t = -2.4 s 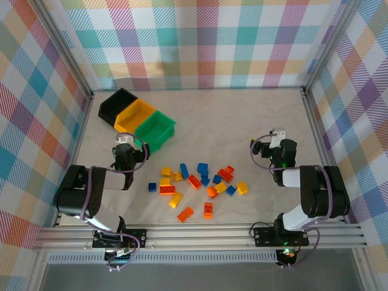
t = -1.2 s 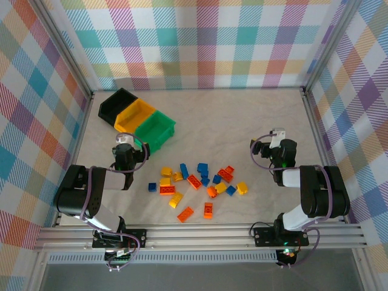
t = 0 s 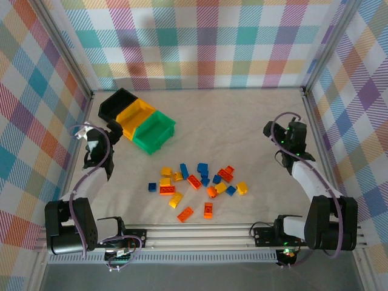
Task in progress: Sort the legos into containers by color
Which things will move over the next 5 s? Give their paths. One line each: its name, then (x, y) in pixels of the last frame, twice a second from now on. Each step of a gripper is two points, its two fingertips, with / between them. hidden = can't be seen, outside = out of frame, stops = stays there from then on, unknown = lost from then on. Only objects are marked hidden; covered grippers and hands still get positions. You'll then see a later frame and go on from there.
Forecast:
joined black, yellow and green bins: (136, 120) (136, 120) (136, 120) (136, 120) (136, 120) (155, 125) (173, 130) (186, 135) (188, 139) stops
robot's left gripper: (99, 139)/(113, 124) (122, 126)/(133, 113) (122, 126)/(138, 113) (117, 135)/(130, 119) (114, 136)/(127, 120) (117, 136)/(130, 120) (119, 133)/(132, 118) (124, 134)/(137, 119) (124, 133)/(137, 118) (123, 134)/(137, 118) (125, 130)/(136, 115)
robot's right gripper: (271, 126)/(288, 137) (253, 130)/(266, 140) (227, 138)/(245, 141) (188, 132)/(205, 135) (164, 128)/(179, 133) (174, 129)/(177, 130) (193, 124)/(195, 125) (230, 125)/(231, 125) (225, 126)/(226, 127) (224, 127)/(229, 128) (226, 127)/(240, 130)

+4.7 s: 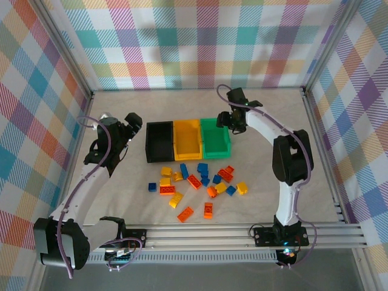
small yellow brick: (242, 188) (242, 188) (242, 188) (244, 189) (244, 191) (240, 182) (226, 156) (213, 140) (209, 141) stops
robot's left gripper: (123, 133)/(136, 118) (125, 128)/(133, 112) (143, 134)/(154, 119) (144, 162)/(159, 149) (144, 165)/(159, 152) (145, 166)/(160, 153) (142, 172)/(158, 159) (137, 179)/(152, 167) (143, 185)/(157, 178) (145, 191)/(157, 186) (146, 190)/(152, 188)
robot's right gripper: (221, 125)/(234, 127) (231, 145)/(245, 149) (235, 177)/(249, 178) (236, 184)/(247, 185) (236, 187)/(247, 188) (239, 187)/(245, 188) (218, 142)/(224, 143) (206, 131)/(219, 132) (212, 136)/(225, 137) (213, 138)/(226, 139) (214, 140)/(226, 141)

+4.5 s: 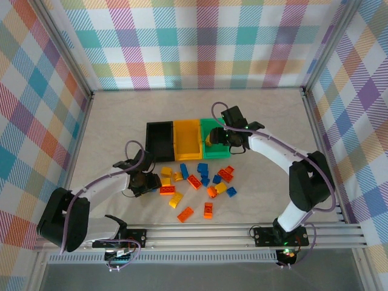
blue square brick: (153, 188) hidden hidden hidden (159, 144) stops
robot's left gripper: (145, 191)/(157, 186) (146, 190)/(152, 188) (155, 150)/(160, 147) (153, 144)/(165, 138) (155, 146)/(173, 136) (149, 170)/(166, 159) (149, 174)/(166, 163) (149, 176)/(166, 166) stops
robot's right gripper: (213, 138)/(226, 139) (214, 140)/(226, 141) (217, 148)/(230, 149) (220, 154)/(233, 155) (220, 171)/(234, 171) (207, 206)/(221, 201) (201, 214)/(216, 209) (198, 214)/(215, 207) (200, 216)/(215, 208) (202, 213)/(213, 206) (191, 168)/(203, 164)

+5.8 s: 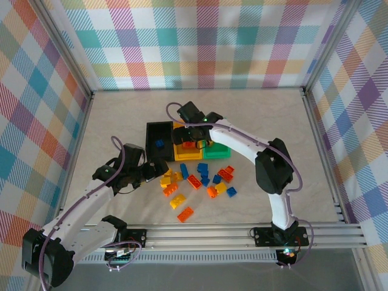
blue square brick: (231, 192) (231, 192) (231, 192) hidden hidden hidden (231, 192) hidden hidden hidden (166, 153)
robot's left gripper: (147, 178)/(165, 168) (149, 178)/(167, 168) (151, 178)/(168, 169) (151, 179)/(169, 170) (151, 179)/(169, 170) (151, 179)/(168, 170) (151, 179)/(168, 170) (150, 179)/(167, 170) (145, 179)/(162, 170) (146, 182)/(163, 172) (158, 188)/(174, 184)
robot's right gripper: (178, 138)/(195, 134) (211, 168)/(225, 165) (224, 178)/(237, 177) (227, 192)/(241, 191) (227, 196)/(239, 194) (225, 194)/(237, 190) (225, 191)/(234, 189) (224, 185)/(231, 184) (167, 146)/(172, 144) (154, 137)/(167, 133) (183, 142)/(197, 139)

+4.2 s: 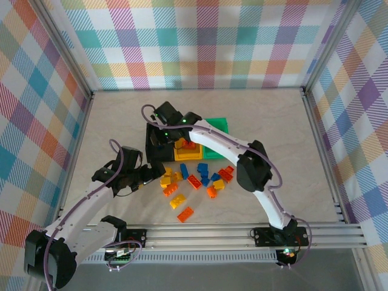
long orange brick: (170, 190) (170, 190) (170, 190) (170, 192) hidden hidden (189, 141) (193, 142) stops
robot's left gripper: (145, 181)/(162, 171) (149, 183)/(166, 175) (161, 191)/(177, 189) (165, 189)/(174, 190) (171, 186)/(176, 187) (181, 143)/(185, 143) (185, 137)/(192, 137) (180, 138)/(201, 136) (168, 165)/(190, 163) (161, 172)/(182, 170) (160, 173)/(181, 170)
robot's right gripper: (156, 140)/(162, 137) (164, 139)/(177, 135) (190, 149)/(204, 146) (196, 149)/(211, 147) (199, 149)/(213, 147) (206, 157)/(220, 156) (210, 163)/(225, 162) (215, 178)/(229, 177) (213, 186)/(227, 185) (213, 185)/(225, 184) (212, 173)/(220, 172)

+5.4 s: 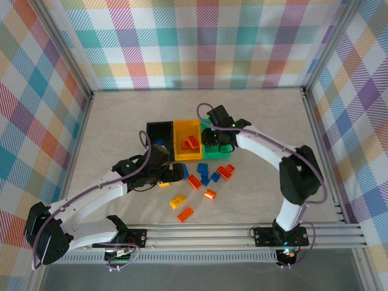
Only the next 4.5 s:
long orange brick: (186, 214) (186, 214) (186, 214) (186, 214) (186, 215) (185, 211) hidden (192, 141) stops
robot's left gripper: (158, 175)/(180, 172) (161, 178)/(183, 176) (184, 210)/(199, 220) (182, 208)/(195, 216) (182, 211)/(191, 217) (183, 206)/(189, 208) (181, 151)/(187, 151) (187, 135)/(194, 135) (183, 139)/(202, 137) (165, 164)/(185, 160)
robot's right gripper: (206, 139)/(214, 139) (204, 130)/(220, 130) (212, 141)/(228, 141) (214, 141)/(230, 141) (215, 143)/(232, 144) (217, 144)/(233, 144) (218, 147)/(234, 147) (220, 155)/(235, 156) (205, 182)/(220, 177) (205, 197)/(216, 191)

